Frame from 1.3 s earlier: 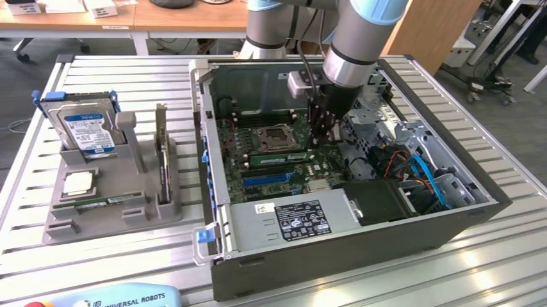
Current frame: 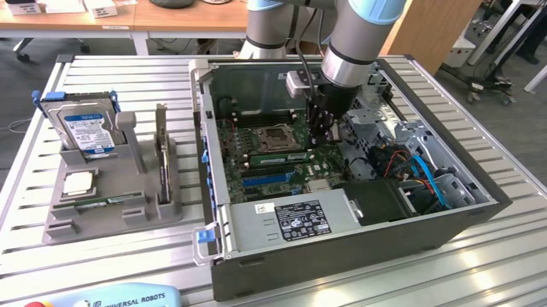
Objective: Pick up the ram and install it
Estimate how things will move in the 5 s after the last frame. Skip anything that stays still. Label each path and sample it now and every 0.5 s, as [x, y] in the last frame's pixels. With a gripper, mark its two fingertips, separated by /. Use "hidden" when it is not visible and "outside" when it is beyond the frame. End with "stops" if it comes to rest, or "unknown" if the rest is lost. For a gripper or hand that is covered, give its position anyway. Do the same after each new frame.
black robot gripper: [310, 148]/[309, 145] [307, 149]/[306, 146] [304, 149]/[303, 146] [300, 150]/[299, 147] [296, 151]/[295, 147] [292, 151]/[291, 148] [288, 152]/[287, 148] [284, 152]/[283, 148] [280, 152]/[280, 148] [277, 152]/[276, 149] [274, 153]/[273, 149]

